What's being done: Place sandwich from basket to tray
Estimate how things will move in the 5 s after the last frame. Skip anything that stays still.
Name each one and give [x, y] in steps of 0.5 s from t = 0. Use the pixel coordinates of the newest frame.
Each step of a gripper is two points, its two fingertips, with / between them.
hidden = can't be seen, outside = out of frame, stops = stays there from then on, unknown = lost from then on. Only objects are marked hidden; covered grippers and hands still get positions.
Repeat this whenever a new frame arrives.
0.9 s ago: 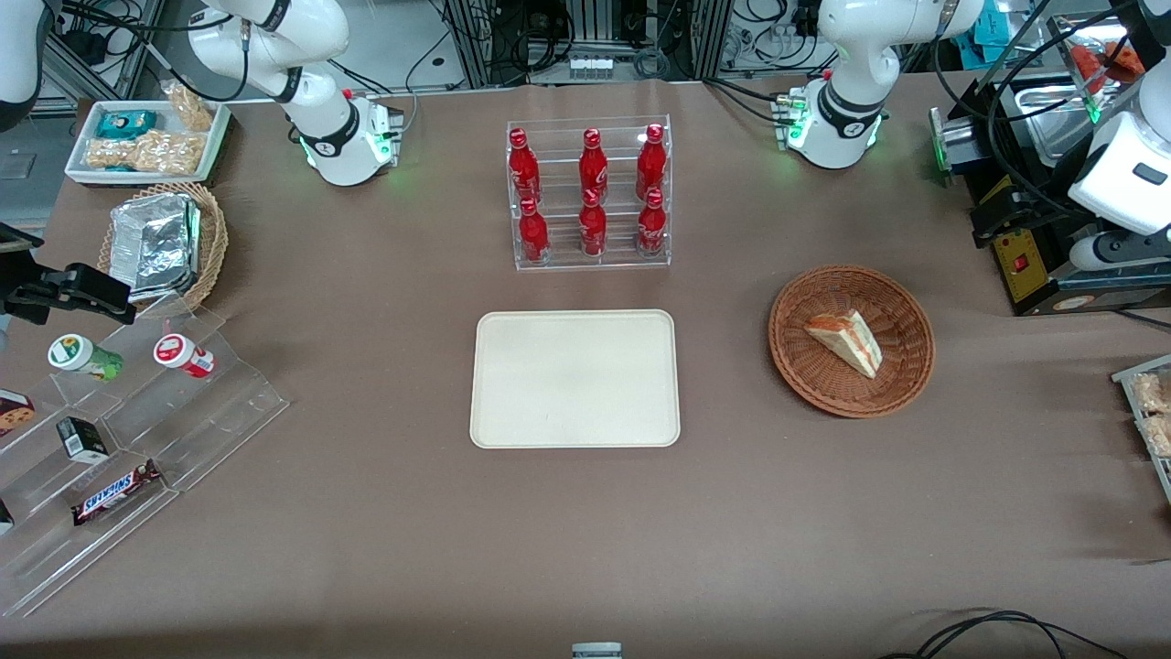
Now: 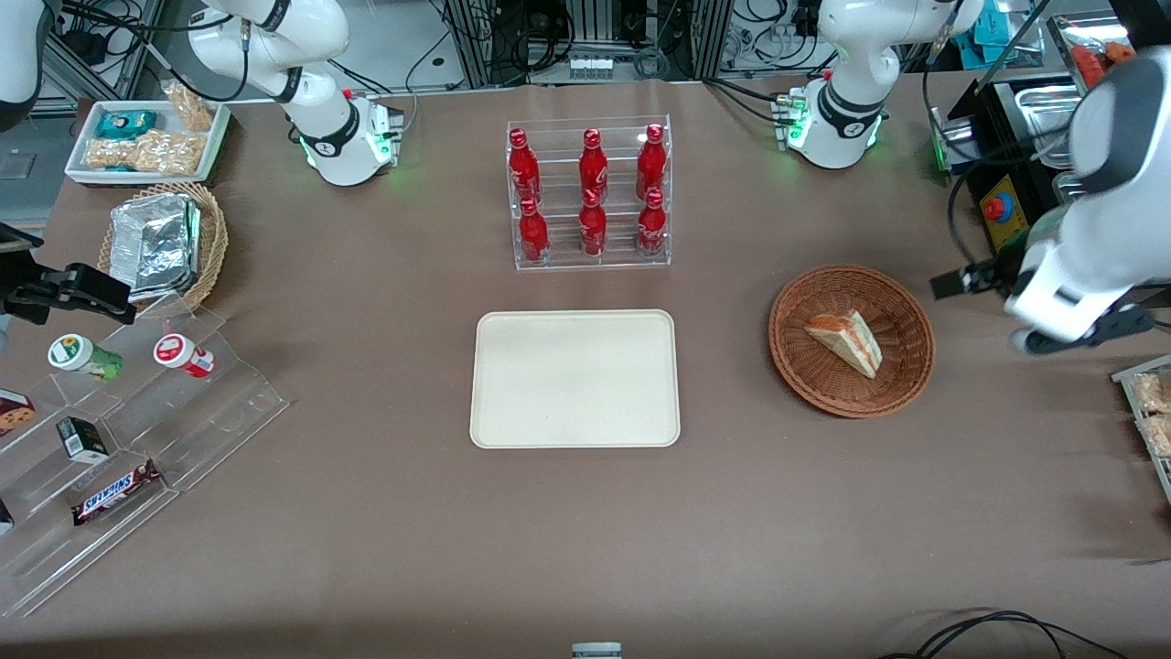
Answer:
triangular sandwich: [845, 341] [845, 341] [845, 341] [844, 341] [842, 342] [845, 355] [753, 361] [659, 368] [597, 373] stops
gripper: [940, 290]/[1007, 273] [892, 324]/[943, 296] [865, 358]/[892, 318] [847, 366]/[868, 325] [831, 350]/[844, 326] [837, 352]/[844, 344] [732, 365]/[740, 361] [603, 357]/[611, 356] [597, 363]/[606, 362] [578, 364]/[602, 360] [577, 378]/[626, 365]

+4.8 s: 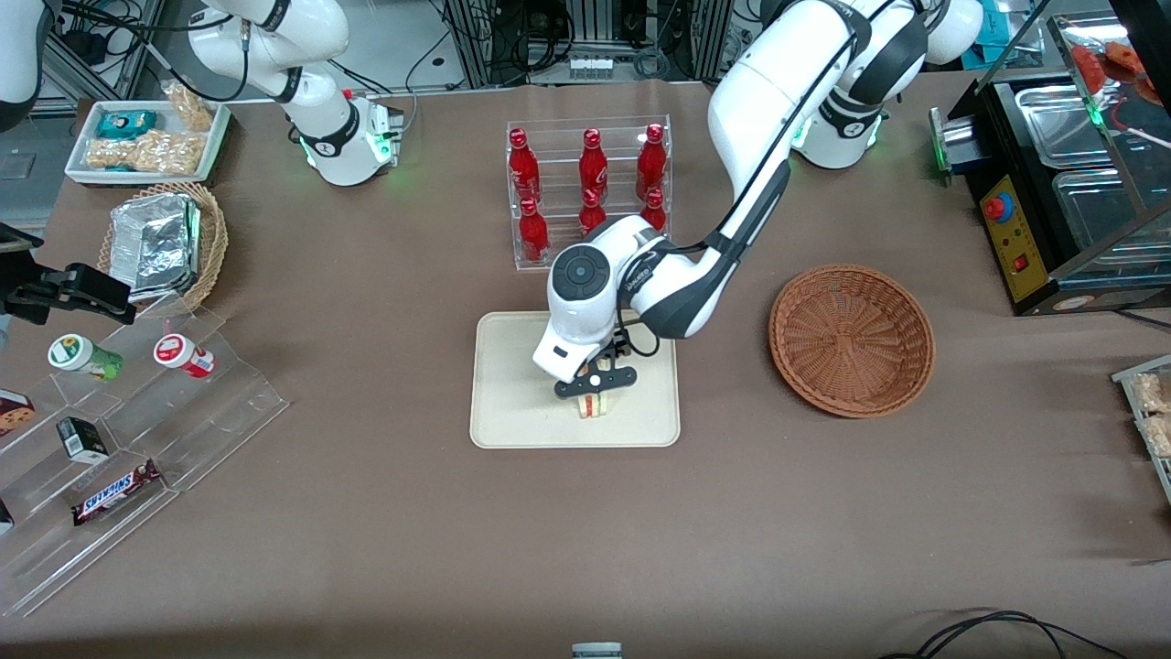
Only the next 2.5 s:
gripper: [565, 371]/[610, 362] [625, 388]/[679, 368] [799, 342]/[863, 317] [953, 277]/[1023, 254] [968, 250]/[1041, 233] [976, 230]/[1050, 214]

